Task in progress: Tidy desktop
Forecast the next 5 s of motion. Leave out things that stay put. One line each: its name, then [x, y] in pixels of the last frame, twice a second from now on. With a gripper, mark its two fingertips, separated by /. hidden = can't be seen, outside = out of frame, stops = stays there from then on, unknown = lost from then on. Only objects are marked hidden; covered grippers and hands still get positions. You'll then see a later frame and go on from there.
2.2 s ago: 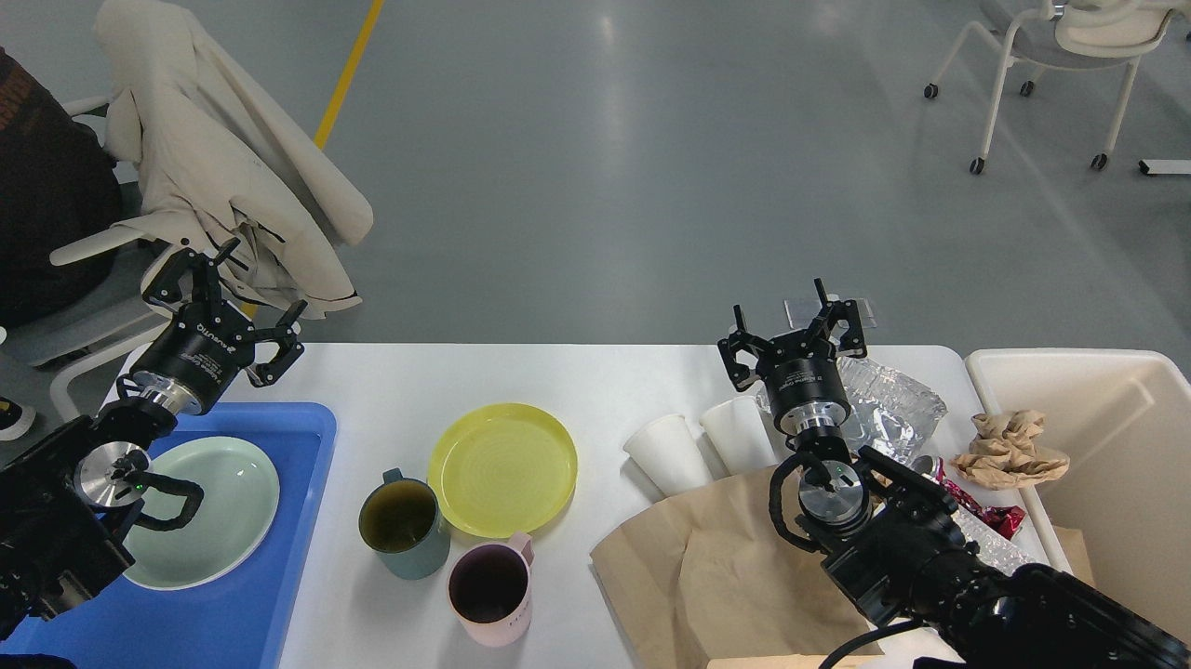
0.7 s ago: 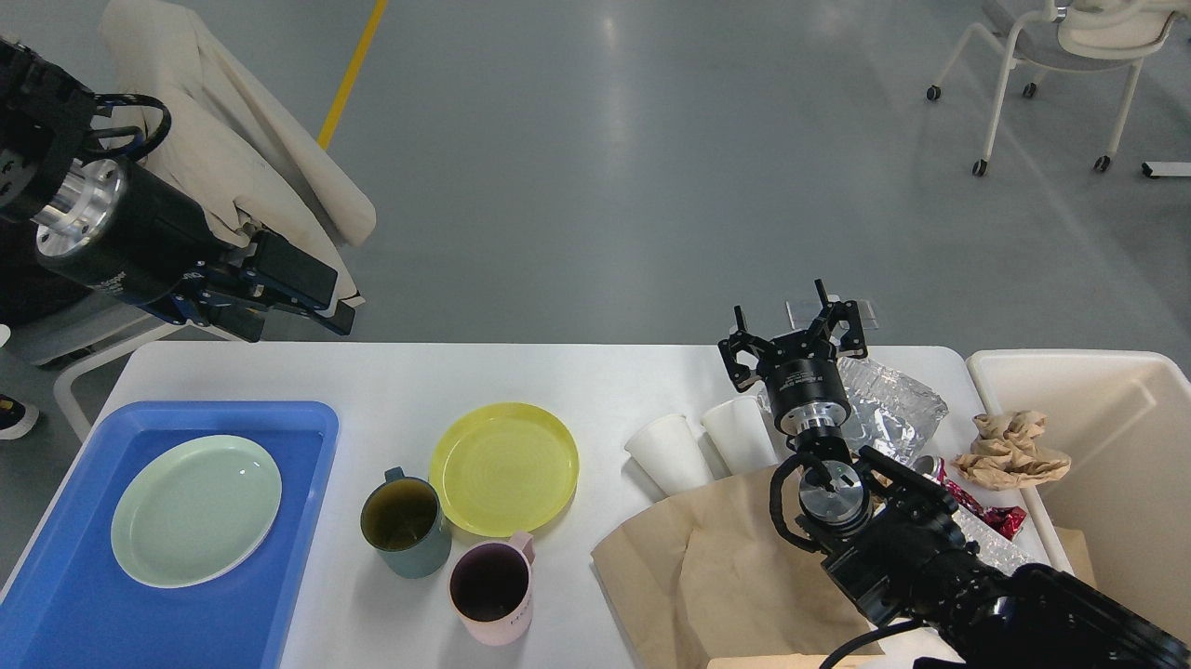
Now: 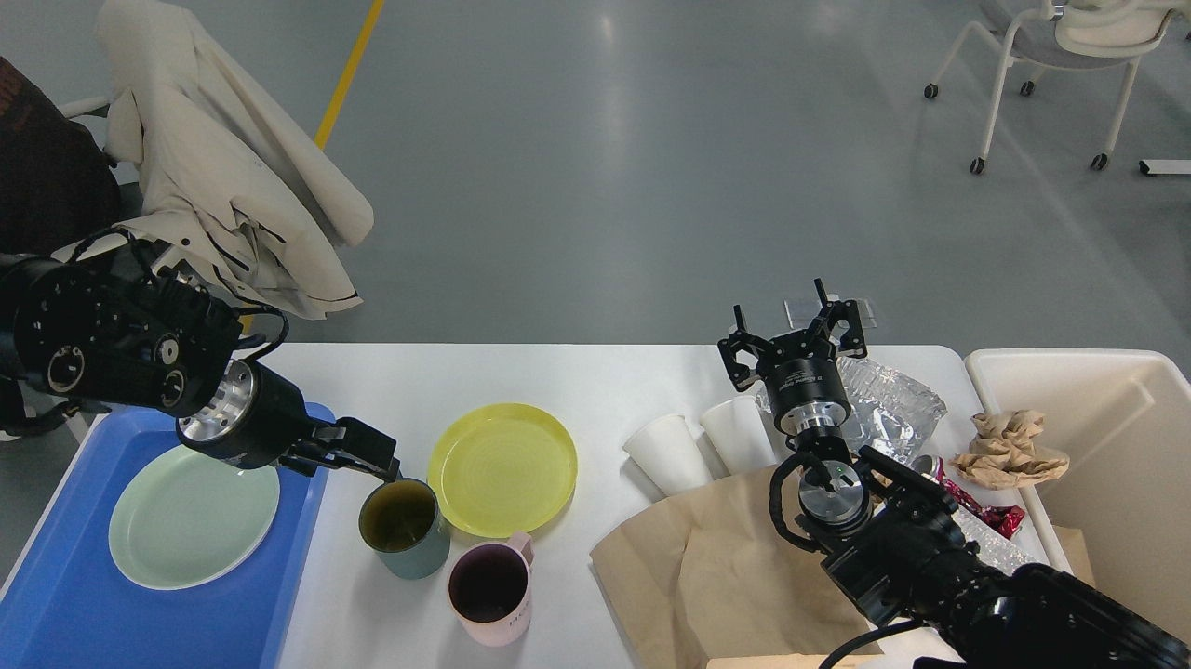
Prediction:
dark teal mug: [404, 526] [404, 526] [403, 532] [402, 531] [326, 493] [157, 488] [1, 598] [55, 631] [57, 654] stops
robot's left gripper: [392, 466]/[319, 462] [375, 526]/[322, 517] [388, 531]/[345, 525] [375, 530]/[373, 530] [352, 490]/[352, 490] [75, 458]/[75, 458] outside [26, 638]/[26, 638] [51, 655]/outside [37, 508]/outside [149, 187]/[66, 188]

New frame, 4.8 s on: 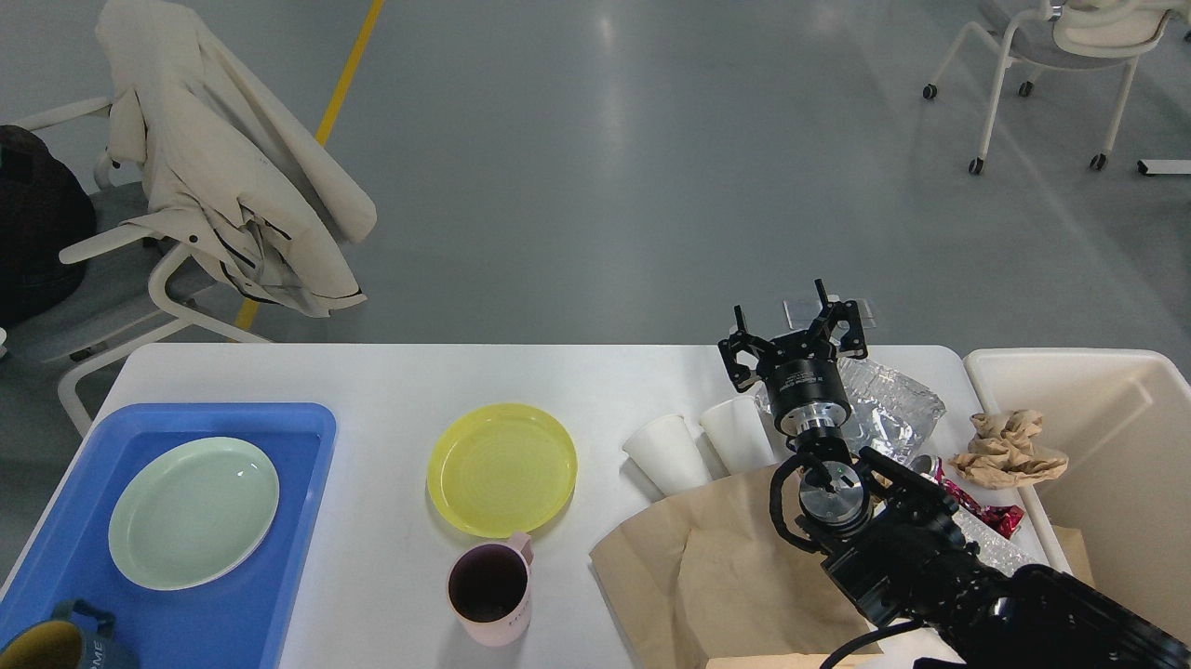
pink mug: [491, 593] [491, 593] [491, 593] [491, 593] [489, 596] [422, 504] [264, 511] [172, 615] [149, 647] stops
robot's left gripper: [26, 170]/outside [406, 293]/[340, 282] [471, 499]/[414, 471] [485, 562]/[443, 538] [464, 570]/[464, 570] [408, 489]/[408, 489] [241, 467]/[241, 467] [134, 592]/[134, 592] [126, 633]/[107, 624] [175, 615]/[116, 592] [301, 207]/[237, 196]

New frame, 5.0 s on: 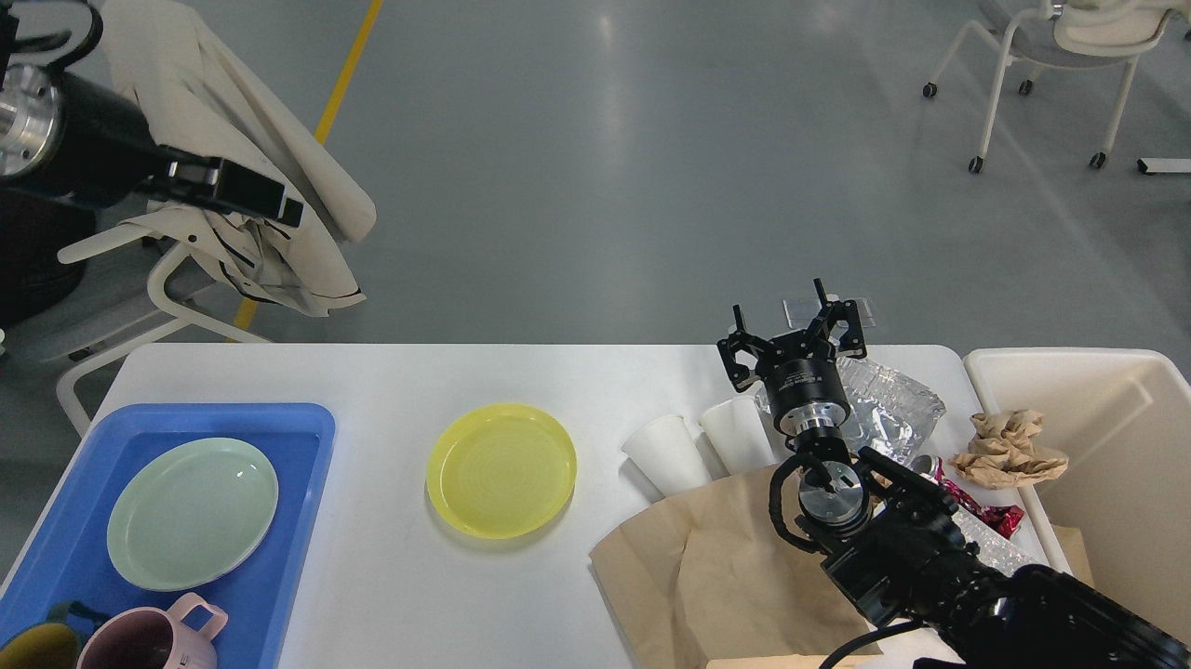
yellow plate: [502, 470] [502, 470] [504, 470] [505, 470] [517, 480] [517, 483] [516, 485] [488, 479] [335, 434] [189, 397] [147, 472]
robot's left gripper: [307, 196]/[243, 186] [390, 338]/[332, 320] [402, 438]/[350, 424] [425, 479]/[379, 467] [440, 467]/[394, 460] [464, 466]/[418, 461] [441, 480]/[441, 480] [443, 462]/[443, 462] [373, 327]/[373, 327] [103, 364]/[103, 364] [58, 444]/[58, 444]

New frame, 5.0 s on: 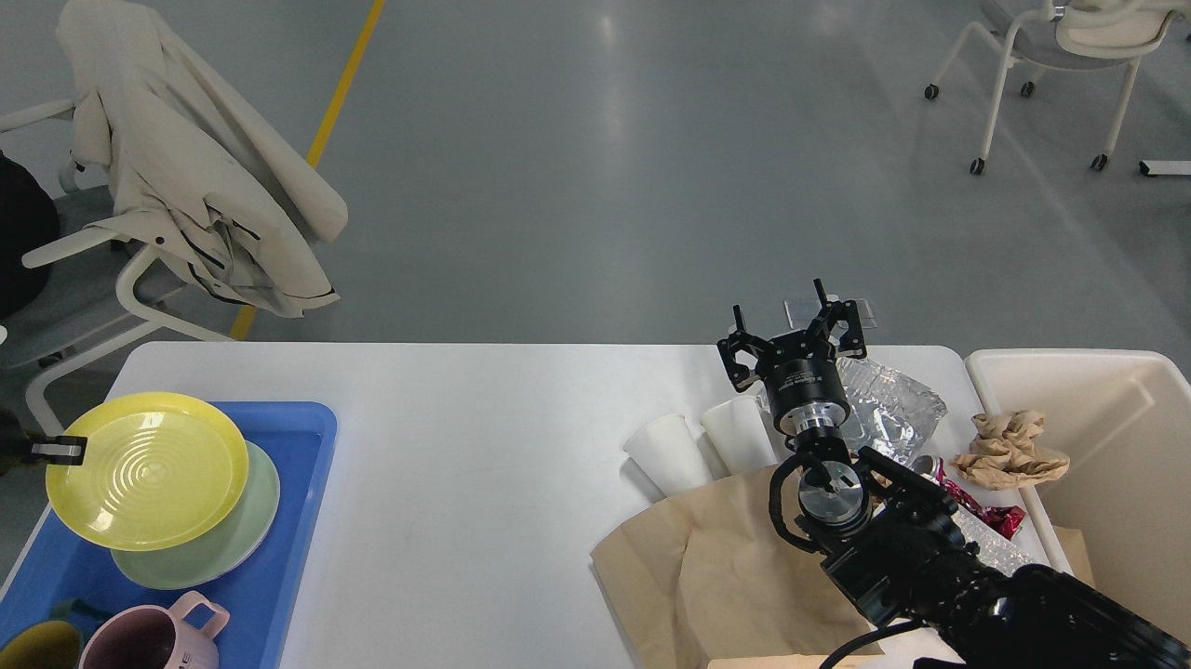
yellow plate: [147, 472] [167, 513] [193, 511] stops
robot's left gripper: [58, 444]/[58, 444] [87, 491]/[66, 490] [141, 464]/[78, 468] [99, 48]/[73, 117] [175, 24]/[236, 116] [216, 90]/[289, 164] [251, 84]/[326, 153] [272, 129]/[343, 192] [265, 214]/[333, 265] [273, 256]/[341, 301] [241, 256]/[317, 295]

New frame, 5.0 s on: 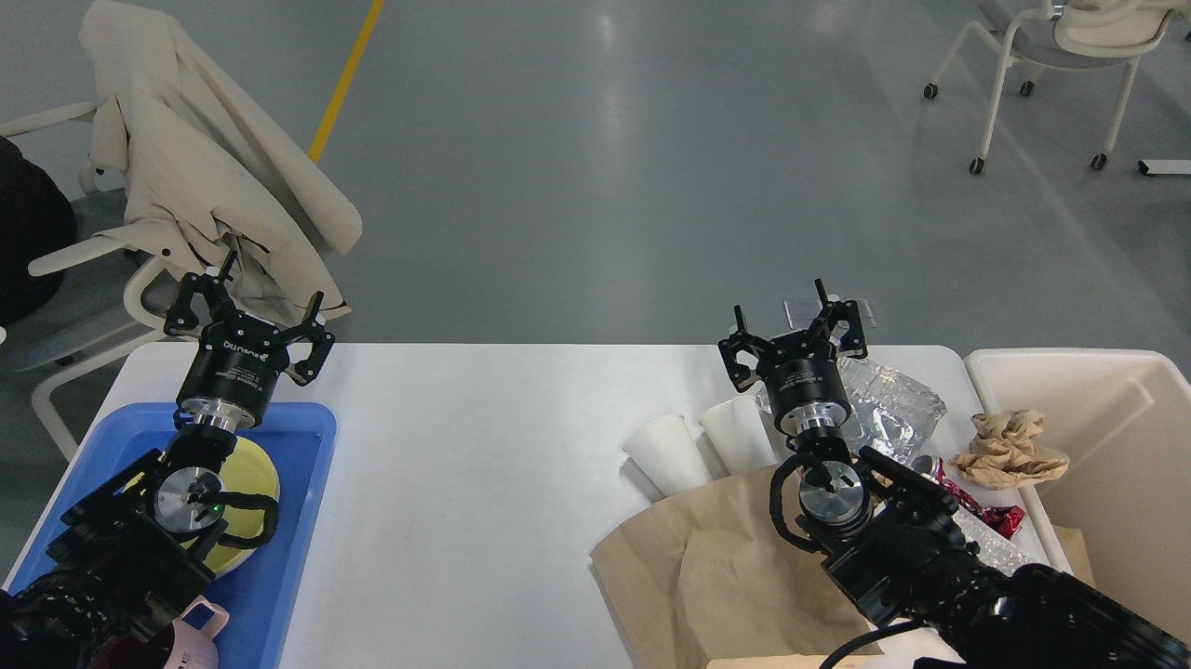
robot's right gripper: [814, 278]/[742, 303] [815, 279]/[743, 303] [815, 279]/[743, 303] [778, 219]/[701, 243] [819, 64]/[729, 95] [910, 44]/[813, 71] [926, 34]/[827, 59] [826, 17]/[747, 81] [651, 113]/[727, 129] [852, 351]/[961, 344] [822, 420]/[917, 437]

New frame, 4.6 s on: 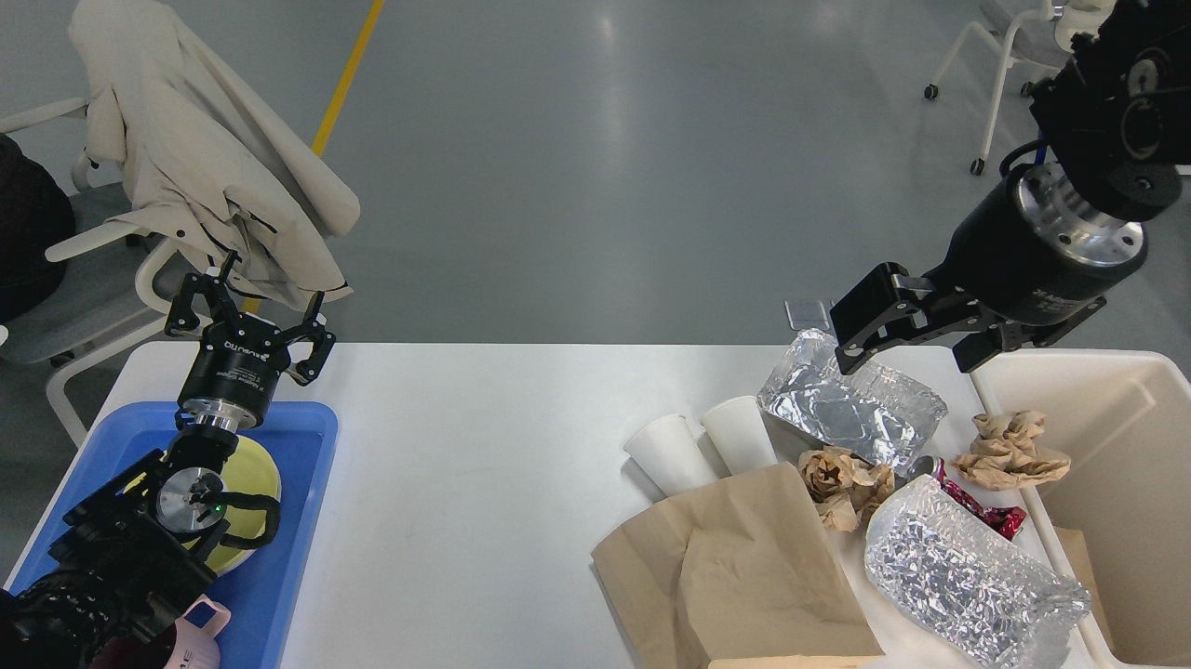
brown paper bag: [733, 582] [733, 582] [733, 582] [730, 586] [738, 597] [758, 603] [858, 396] [1041, 263] [1168, 362] [1118, 486] [1098, 511]
robot's right gripper: [844, 358]/[952, 355] [819, 465]/[912, 483] [811, 608]/[898, 635] [774, 646]/outside [803, 653]/[803, 653] [829, 618]/[829, 618] [928, 318]/[928, 318] [1154, 178]/[1154, 178] outside [1133, 465]/outside [974, 351]/[1053, 376]

